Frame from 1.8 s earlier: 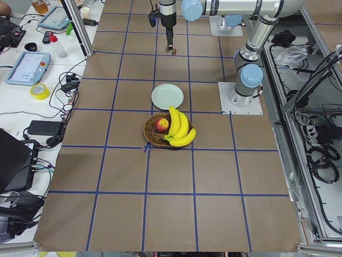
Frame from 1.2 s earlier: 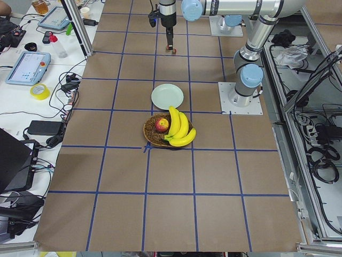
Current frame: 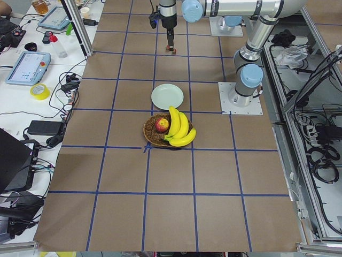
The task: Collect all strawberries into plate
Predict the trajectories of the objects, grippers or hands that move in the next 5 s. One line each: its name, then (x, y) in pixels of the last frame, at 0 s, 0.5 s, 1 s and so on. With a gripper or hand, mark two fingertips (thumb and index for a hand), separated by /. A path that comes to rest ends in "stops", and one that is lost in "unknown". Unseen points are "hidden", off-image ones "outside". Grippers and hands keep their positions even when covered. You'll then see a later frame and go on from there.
small red strawberry: (174, 51) (174, 51) (174, 51) (174, 51) (174, 51) (174, 51) (174, 51) (174, 51) (174, 56) (174, 60) (173, 64)
robot's right gripper: outside outside outside (162, 12)/(165, 5) (166, 42)/(171, 35) (171, 53)/(177, 45) (173, 54)/(178, 46) (173, 54)/(176, 48) (173, 53)/(175, 50) (170, 54)/(171, 51) (173, 68)/(173, 65)

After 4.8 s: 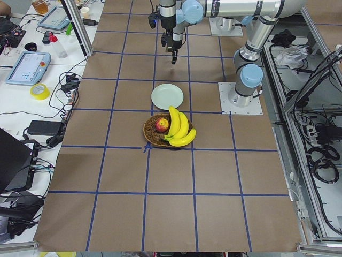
small red strawberry: (168, 48) (168, 48) (168, 48) (168, 48) (168, 48) (168, 48) (168, 48) (168, 48) hidden hidden (173, 62)
robot's right gripper: (173, 63)/(173, 60) (172, 70)/(172, 67) (172, 66)/(172, 57) (168, 46)/(167, 38) (168, 48)/(168, 40) (169, 51)/(170, 43) (168, 52)/(168, 45) (168, 50)/(168, 47) (168, 51)/(168, 48) (172, 61)/(172, 58) (171, 64)/(172, 60)

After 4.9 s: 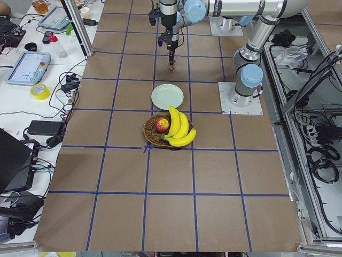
robot's right gripper: (171, 65)/(172, 61) (162, 44)/(166, 37) (164, 24)/(167, 16) (170, 25)/(172, 18) (170, 27)/(170, 21) (171, 28)/(170, 22) (170, 27)/(170, 24) (165, 27)/(165, 24) (164, 45)/(165, 42) (166, 58)/(167, 56) (165, 61)/(166, 58)

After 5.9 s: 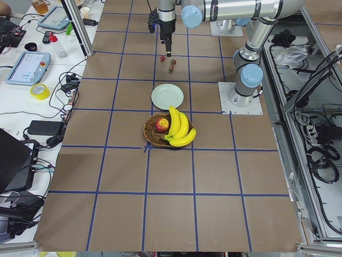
small red strawberry: (172, 68) (172, 68) (172, 68) (172, 68) (172, 68) (171, 68) (166, 68) (162, 67) (162, 75) (164, 89) (166, 97)
bottle of amber drink: (40, 6) (40, 6) (40, 6) (40, 6) (37, 6) stops
human hand: outside outside outside (11, 4)/(14, 3) (22, 4)/(26, 2) (33, 4)/(37, 2) (32, 5)/(37, 3) stops
robot's left gripper: (169, 57)/(169, 48) (166, 62)/(164, 51) (168, 66)/(163, 56) (169, 68)/(164, 59) (172, 71)/(167, 63) (173, 72)/(169, 66) (172, 70)/(170, 67) (164, 68)/(162, 65) (158, 76)/(157, 73) (164, 93)/(163, 90) (167, 100)/(166, 97)
robot's right gripper: (162, 37)/(164, 29) (160, 1)/outside outside outside outside stops

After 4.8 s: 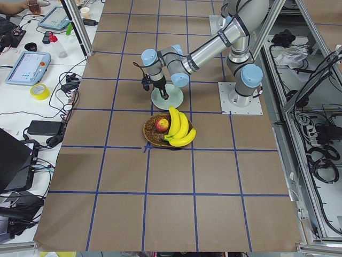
small red strawberry: hidden hidden hidden hidden (173, 62) (173, 62) (173, 62) (169, 68) (165, 74) (164, 82) (166, 92)
robot's left gripper: (166, 99)/(165, 95) (167, 101)/(166, 96) (161, 94)/(160, 83) (163, 71)/(161, 61) (170, 63)/(166, 54) (174, 66)/(170, 57) (174, 65)/(172, 61) (166, 60)/(165, 57) (161, 68)/(161, 65) (165, 87)/(164, 84) (166, 95)/(166, 92)

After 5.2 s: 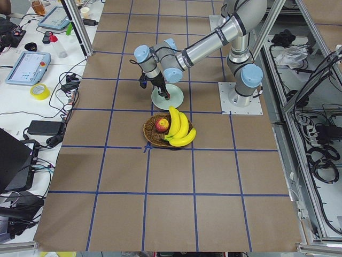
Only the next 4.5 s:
small red strawberry: (167, 97) (168, 99) (169, 102) stops
small red strawberry: hidden hidden hidden (162, 58) (162, 58) (162, 58) (162, 58) (162, 58) (158, 63) (154, 69)
robot's left gripper: (167, 98)/(167, 94) (167, 101)/(167, 96) (161, 96)/(160, 85) (159, 72)/(157, 62) (164, 66)/(160, 55) (169, 62)/(162, 54) (167, 63)/(161, 55) (165, 62)/(162, 58) (157, 60)/(155, 57) (155, 74)/(154, 70)

